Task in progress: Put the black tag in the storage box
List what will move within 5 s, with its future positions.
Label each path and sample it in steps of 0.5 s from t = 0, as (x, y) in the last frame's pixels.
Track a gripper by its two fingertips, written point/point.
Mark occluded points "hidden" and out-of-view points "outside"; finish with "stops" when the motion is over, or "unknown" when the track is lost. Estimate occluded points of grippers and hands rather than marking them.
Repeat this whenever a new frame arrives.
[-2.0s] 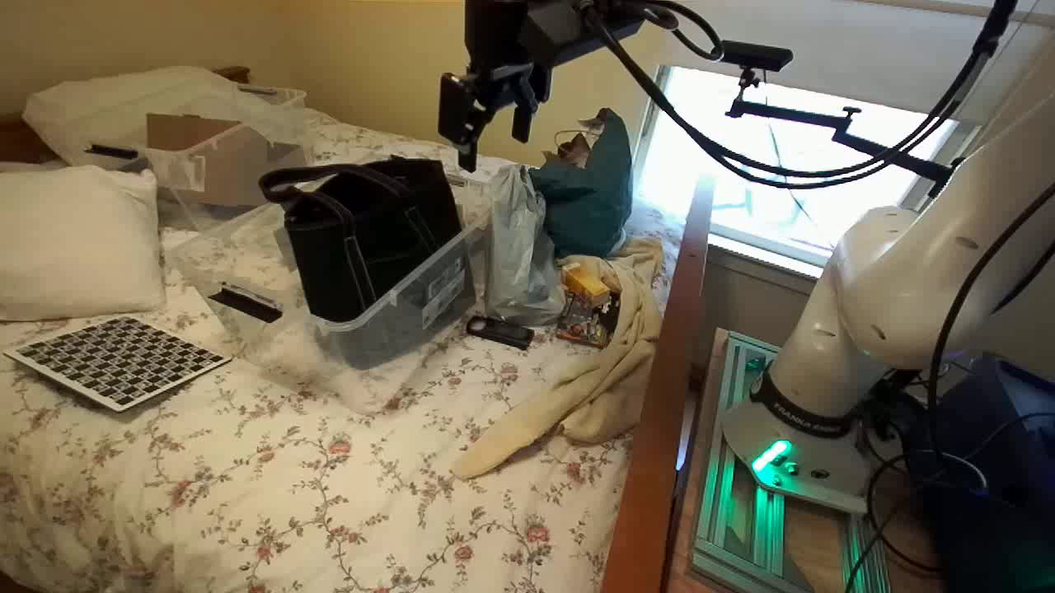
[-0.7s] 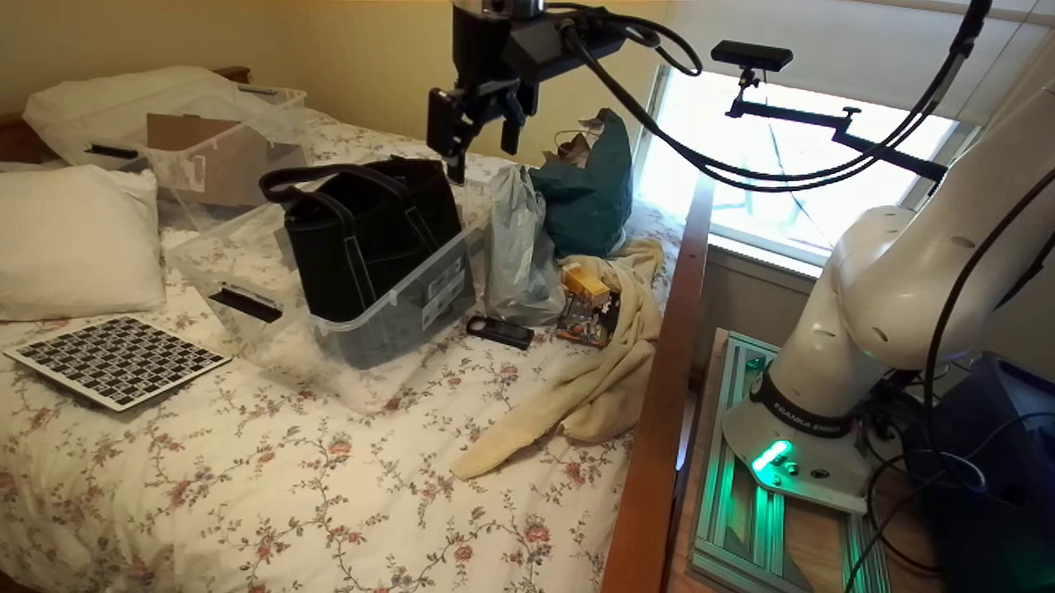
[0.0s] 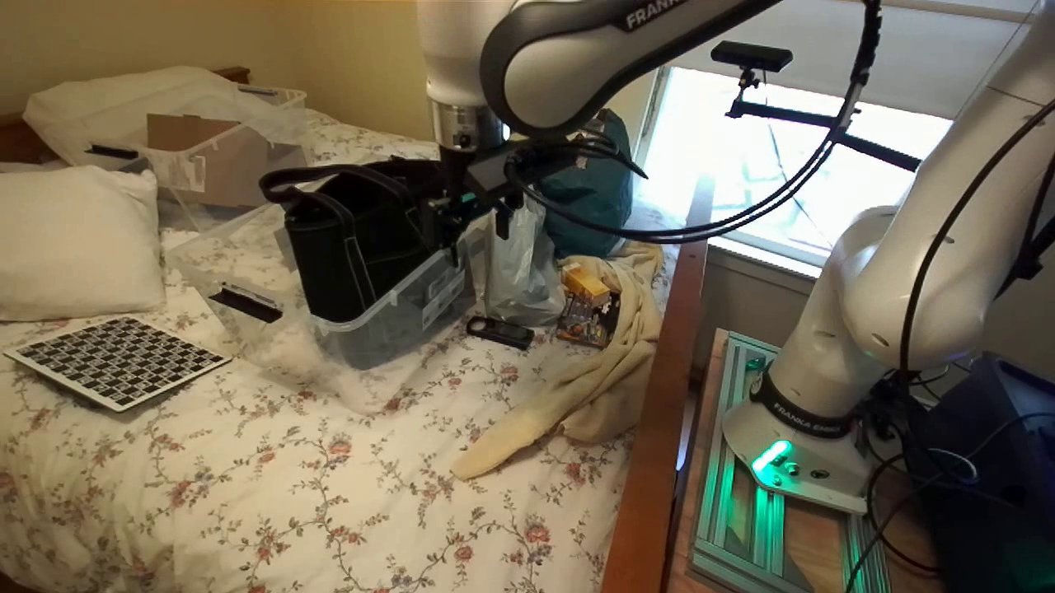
gripper: (500, 235)/(453, 260) (513, 271)/(470, 293) (511, 271)/(468, 294) (511, 271)/(468, 294) (511, 271)/(468, 294) (512, 271)/(468, 294) (505, 284)/(466, 309) (501, 277)/(472, 300) (508, 274)/(481, 297) (517, 272)/(489, 294) (536, 280)/(513, 298)

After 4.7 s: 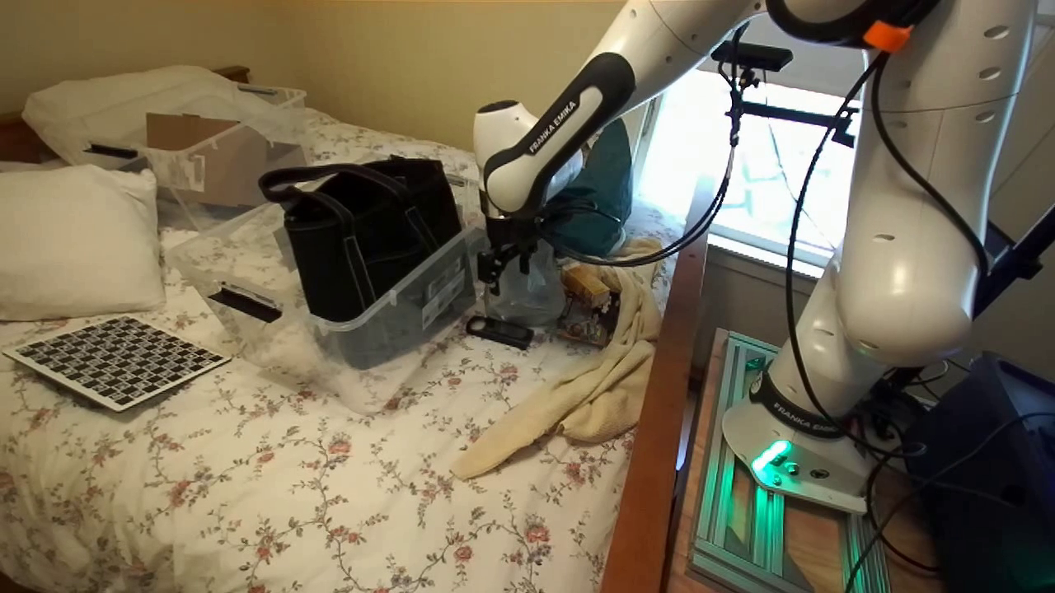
gripper: (523, 273)/(496, 293) (540, 288)/(520, 307) (543, 318)/(527, 340) (528, 329)/(507, 346) (519, 324)/(495, 339) (514, 329)/(497, 340) (513, 328)/(497, 338) (516, 326)/(494, 343) (516, 331)/(498, 346) stops

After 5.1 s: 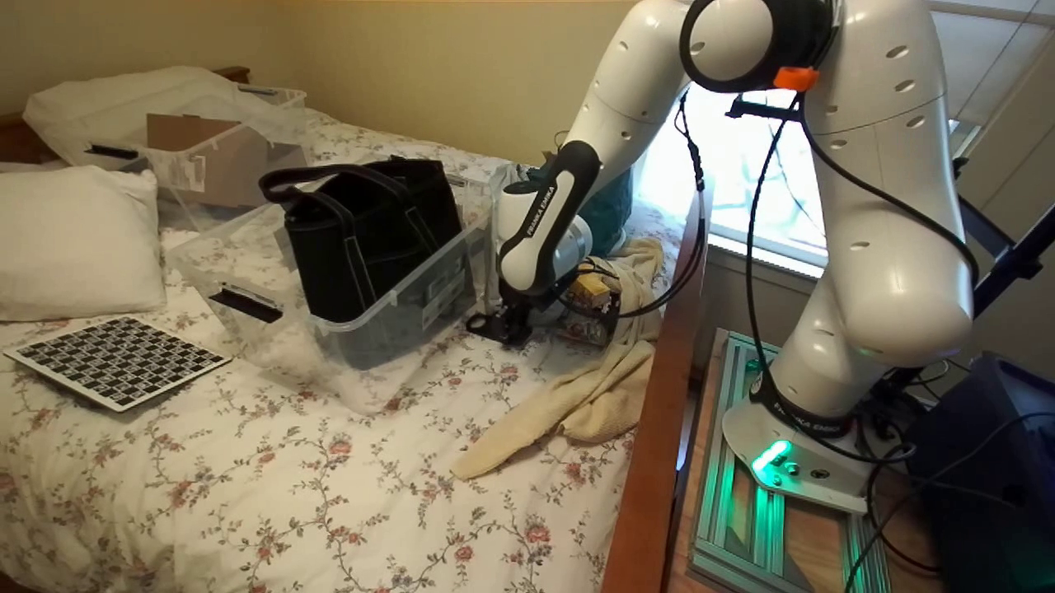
black tag: (498, 329) (510, 317) (518, 312) (526, 307) (527, 306) (526, 305) (526, 306) (526, 306) (525, 307) (524, 307) (523, 298)
gripper: (521, 327)/(506, 342) (532, 301)/(523, 321) (541, 278)/(532, 298) (543, 276)/(534, 294) (541, 271)/(528, 298) (533, 270)/(520, 296) (526, 272)/(515, 298) (526, 272)/(516, 298) (527, 277)/(518, 298) (525, 288)/(523, 295) (525, 291)/(523, 295)

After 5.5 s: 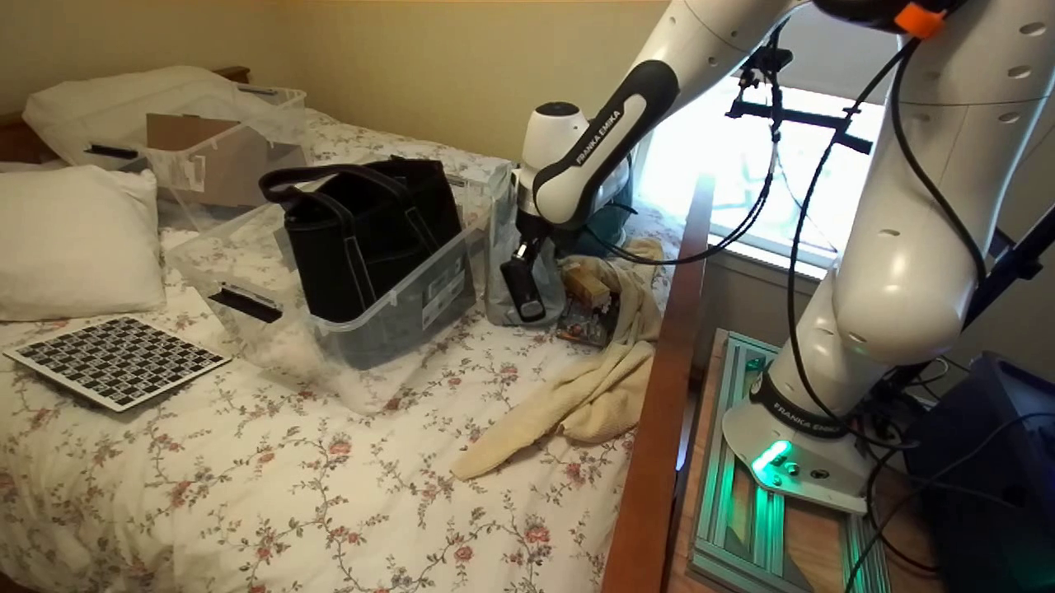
black tag: (523, 290) (517, 259) (510, 229) (486, 207) (465, 196) (451, 196) (446, 193) (441, 190) (424, 191) (395, 199) (386, 207)
gripper: (526, 273)/(523, 277) (531, 241)/(527, 245) (517, 210)/(513, 214) (495, 186)/(491, 191) (472, 174)/(467, 178) (461, 175)/(457, 179) (461, 174)/(457, 179) (461, 173)/(457, 177) (429, 169)/(426, 174) (396, 176)/(395, 181) (389, 182)/(388, 188)

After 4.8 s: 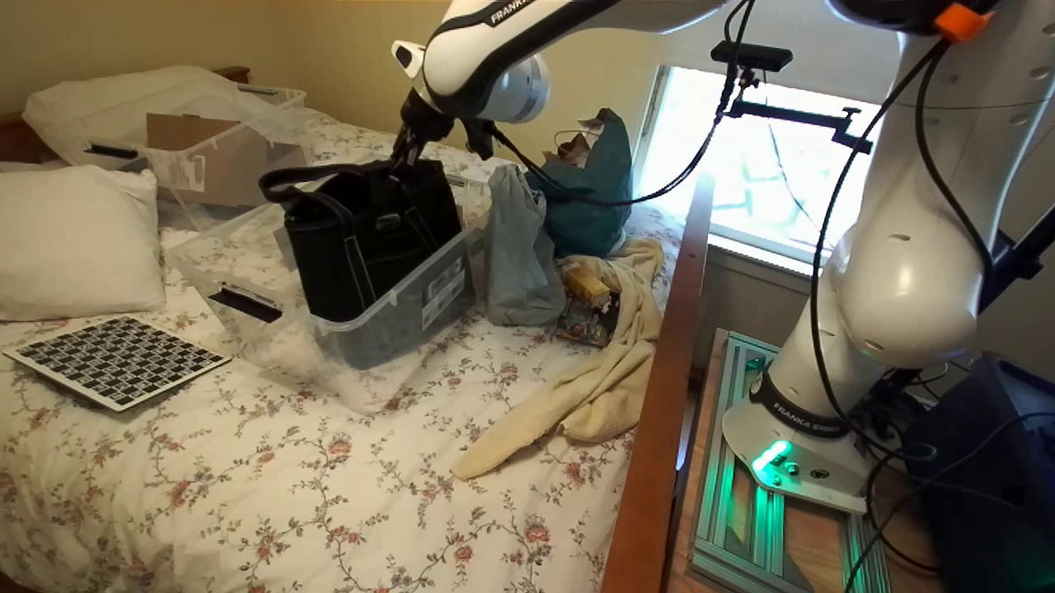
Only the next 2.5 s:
black tag: (386, 201) (386, 215) (391, 229) (394, 239) hidden hidden
gripper: (389, 178)/(388, 184) (389, 189)/(388, 194) (401, 210)/(402, 215) (405, 208)/(405, 222) (404, 184)/(400, 210) (425, 164)/(414, 191)

